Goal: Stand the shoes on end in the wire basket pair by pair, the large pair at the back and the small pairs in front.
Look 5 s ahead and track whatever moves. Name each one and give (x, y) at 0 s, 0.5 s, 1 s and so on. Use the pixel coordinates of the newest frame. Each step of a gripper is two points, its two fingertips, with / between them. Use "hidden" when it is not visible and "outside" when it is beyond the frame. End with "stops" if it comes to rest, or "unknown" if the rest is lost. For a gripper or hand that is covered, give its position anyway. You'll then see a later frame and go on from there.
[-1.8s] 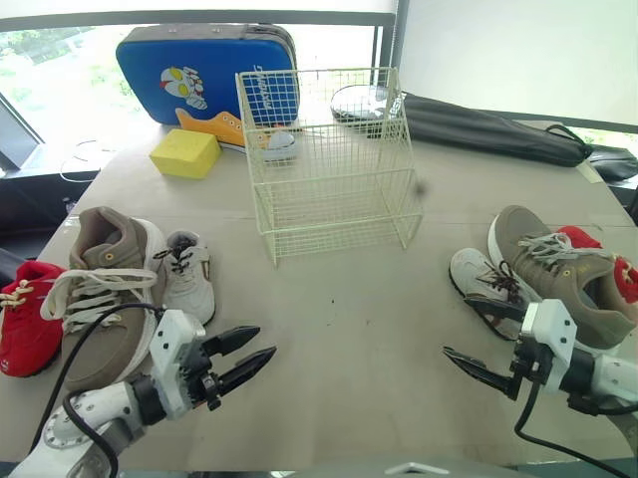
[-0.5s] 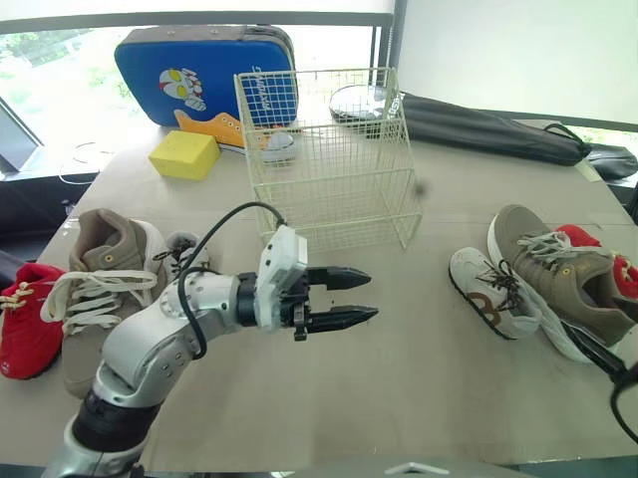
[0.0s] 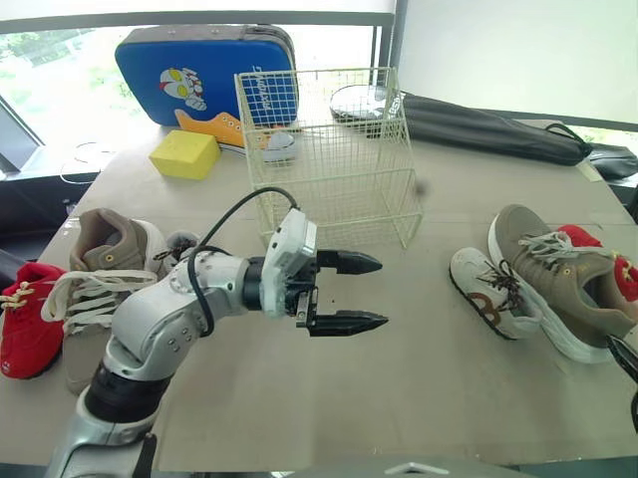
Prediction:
large taupe sneaker: (564, 280) (561, 275) (604, 261) (598, 319) (588, 315) (592, 318) (585, 309) (582, 303) (588, 276) (539, 212) (393, 208)
large taupe sneaker: (111, 300) (110, 300) (113, 300) (115, 297) (111, 299) (110, 300) (110, 300) (109, 301) (109, 301) (109, 305) (99, 313)
left gripper: (382, 266)/(388, 320) (385, 260)/(396, 311) (385, 220)/(401, 258) (376, 205)/(390, 237) (403, 262)/(404, 313) (407, 263)/(405, 314) (402, 267)/(404, 318) (397, 267)/(400, 318) (393, 262)/(397, 310) (364, 211)/(370, 239) (320, 150)/(326, 157)
right gripper: (636, 309)/(607, 337) (608, 307)/(569, 327) outside outside outside (633, 351)/(579, 380) (636, 346)/(607, 374) (636, 332)/(615, 354) (636, 319)/(617, 336) outside (505, 161)/(505, 188)

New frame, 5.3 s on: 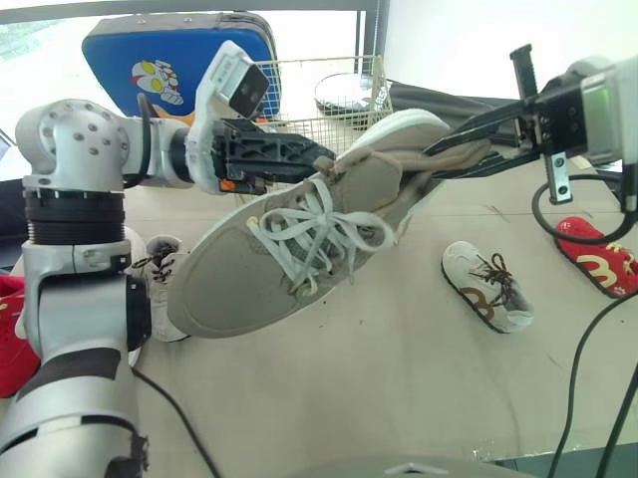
large taupe sneaker: (321, 227) (315, 276) (363, 195) (359, 188) (358, 183) (365, 160) (382, 65) (358, 4) (342, 25) (328, 47) (325, 66)
left gripper: (333, 155)/(337, 169) (324, 213)/(325, 221) (337, 169)/(341, 176) (331, 171)/(335, 178) (327, 165)/(333, 178) (313, 165)/(324, 186) (261, 194)/(289, 217) (244, 191)/(284, 220) (231, 182)/(275, 208) (223, 179)/(270, 202) (235, 192)/(278, 218)
right gripper: (424, 152)/(431, 176) (394, 167)/(407, 194) (456, 77)/(450, 159) (418, 137)/(415, 169) (401, 169)/(398, 178) (408, 154)/(402, 162) (437, 45)/(431, 54) (410, 3)/(404, 4) (387, 17)/(379, 24) (368, 36)/(359, 49) (367, 65)/(360, 78)

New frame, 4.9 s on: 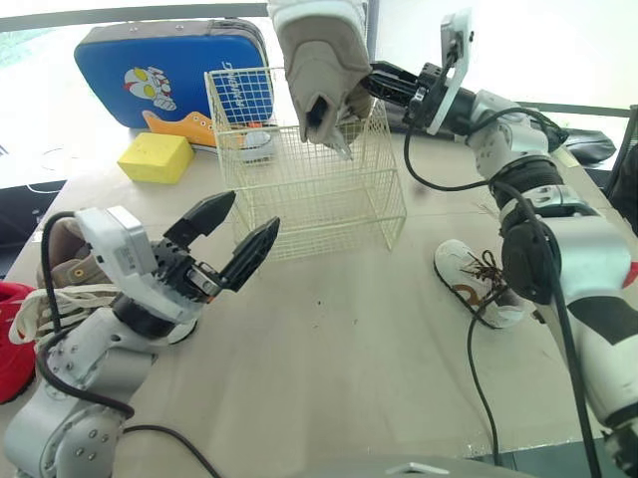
large taupe sneaker: (325, 66) (327, 66) (352, 78) (362, 95) (357, 107) (356, 115) (360, 115) (364, 115) (361, 113) (357, 110) (358, 102)
cream wire basket: (307, 163) (312, 171) (318, 181) (318, 181) (318, 182) (320, 182) (323, 182) (327, 181) stops
left gripper: (235, 192)/(278, 218) (236, 191)/(276, 216) (261, 210)/(296, 242) (267, 211)/(299, 244) (269, 214)/(300, 247) (272, 208)/(304, 240) (281, 235)/(308, 267) (290, 261)/(311, 294) (280, 252)/(303, 285) (265, 234)/(292, 266) (263, 227)/(292, 257)
right gripper: (367, 66)/(360, 80) (367, 60)/(360, 71) (385, 70)/(379, 77) (392, 98)/(385, 105) (400, 109)/(387, 123) (450, 90)/(418, 129) (447, 168)/(422, 213) (444, 246)/(426, 297) (424, 202)/(410, 236) (399, 127)/(388, 139) (393, 88)/(383, 92)

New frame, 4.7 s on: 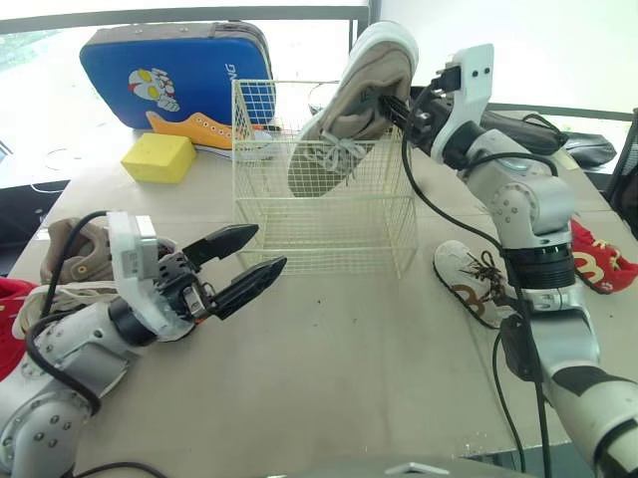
large taupe sneaker: (355, 110) (360, 97) (364, 90) (366, 100) (365, 107) (359, 110) (361, 111) (361, 115) (358, 129) stops
cream wire basket: (323, 178) (330, 176) (335, 175) (338, 176) (339, 176) (339, 176) (339, 176) (339, 180) (337, 200) stops
left gripper: (259, 227)/(287, 258) (266, 226)/(295, 257) (272, 226)/(302, 256) (274, 228)/(303, 259) (274, 230)/(303, 262) (272, 234)/(300, 264) (274, 231)/(302, 261) (275, 228)/(302, 258) (273, 225)/(300, 257) (258, 210)/(283, 236) (208, 218)/(240, 230)
right gripper: (389, 98)/(380, 101) (395, 82)/(385, 86) (402, 73)/(390, 78) (405, 87)/(394, 94) (413, 94)/(393, 109) (427, 92)/(387, 122) (427, 133)/(403, 149) (427, 168)/(417, 174) (430, 183)/(421, 189) (448, 186)/(422, 207) (423, 199)/(403, 259)

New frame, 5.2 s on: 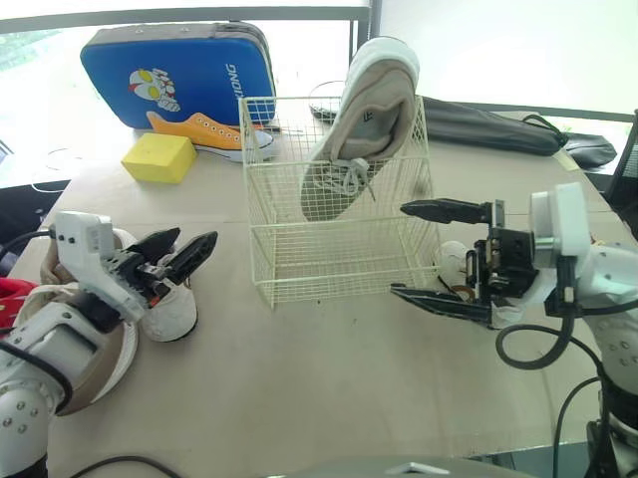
large taupe sneaker: (363, 127) (365, 128) (364, 128) (366, 127) (371, 126) (376, 125) (376, 126) (379, 127) (382, 130) (392, 134) (419, 136)
large taupe sneaker: (90, 318) (92, 314) (92, 314) (113, 269) (167, 159) (221, 48) (316, 49) (305, 83) (308, 96) (324, 103) (369, 104)
cream wire basket: (340, 198) (342, 198) (342, 198) (343, 198) (347, 198) (351, 197) (349, 197) (351, 197) (353, 200) (364, 211) (392, 219)
small white sneaker with brown laces: (480, 285) (482, 285) (482, 285) (483, 285) (486, 287) (488, 289) (488, 289) (488, 289) (489, 289) (495, 290) (507, 286)
left gripper: (179, 229)/(217, 233) (78, 297)/(124, 296) (72, 305)/(102, 305) (87, 263)/(109, 263) (134, 142)/(156, 143) (181, 22)/(203, 24) (271, 45)/(292, 49) (261, 113)/(283, 126) (262, 150)/(299, 169) (280, 221)/(309, 249) (331, 238)/(349, 279)
right gripper: (401, 208)/(390, 288) (371, 242)/(375, 322) (371, 247)/(376, 328) (380, 236)/(380, 315) (399, 201)/(387, 274) (419, 165)/(394, 233) (455, 156)/(413, 222) (459, 157)/(415, 222) (457, 171)/(418, 232) (481, 209)/(447, 257) (535, 250)/(496, 287)

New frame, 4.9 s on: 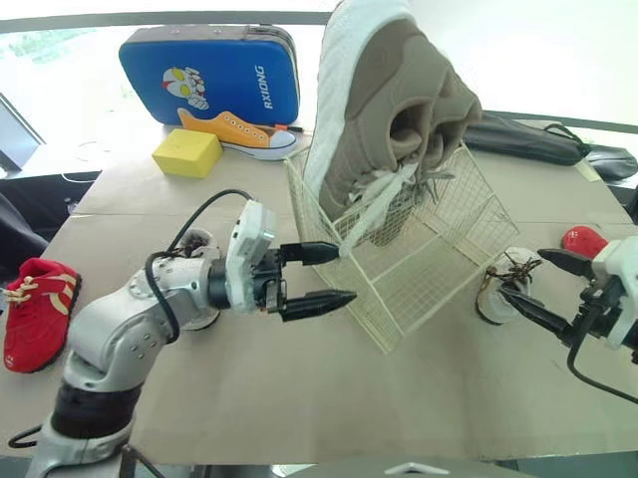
large taupe sneaker: (423, 139) (407, 121) (397, 124) (392, 128) (395, 129) (393, 130) (395, 129) (393, 129) (398, 127) stops
large taupe sneaker: (375, 108) (344, 88) (329, 88) (320, 88) (326, 90) (323, 91) (325, 90) (323, 90) (328, 86) (336, 87) (337, 90)
cream wire basket: (395, 227) (381, 188) (366, 192) (355, 196) stops
small white sneaker with brown laces: (507, 286) (505, 286) (498, 282) (494, 281) (496, 282) (496, 281) (502, 282) (557, 278) (543, 227) (457, 222) (386, 244)
left gripper: (341, 251)/(357, 295) (293, 187)/(316, 215) (282, 198)/(307, 223) (265, 206)/(293, 229) (285, 221)/(305, 254) (356, 246)/(362, 298) (372, 247)/(375, 300) (379, 232)/(389, 279) (387, 180)/(389, 208) (391, 187)/(392, 203) (386, 217)/(388, 225)
right gripper: (537, 252)/(498, 289) (526, 240)/(487, 278) (480, 233)/(459, 254) (455, 226)/(447, 234) (505, 245)/(476, 260) (518, 281)/(470, 297) (506, 280)/(480, 287) (558, 278)/(543, 284) (575, 239)/(561, 256) (502, 221)/(500, 243) (434, 226)/(439, 250)

